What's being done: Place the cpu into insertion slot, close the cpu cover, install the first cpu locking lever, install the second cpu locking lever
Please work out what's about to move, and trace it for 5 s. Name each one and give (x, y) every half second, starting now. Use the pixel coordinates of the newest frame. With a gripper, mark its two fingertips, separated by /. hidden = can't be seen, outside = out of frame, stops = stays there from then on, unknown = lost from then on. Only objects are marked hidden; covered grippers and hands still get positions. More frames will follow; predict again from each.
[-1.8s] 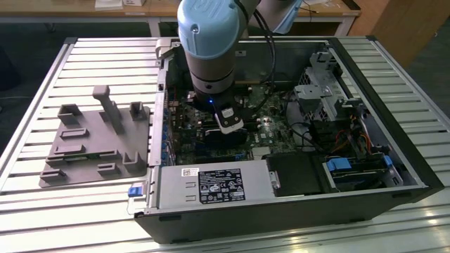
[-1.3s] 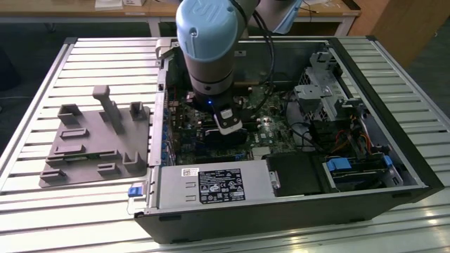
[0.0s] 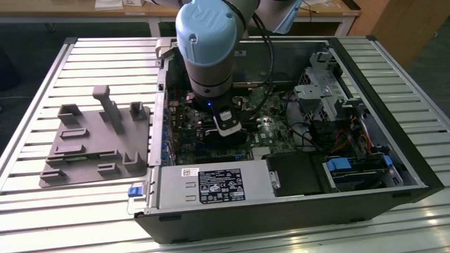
gripper: (216, 119)/(216, 119) (216, 119)/(216, 119) (216, 120)/(216, 120) (216, 118)/(216, 118) (216, 115)/(216, 115) (216, 114)/(216, 114) (217, 116)/(217, 116) (221, 117)/(221, 117) (227, 116)/(226, 116) (230, 116)/(230, 116) (232, 115)/(232, 115)

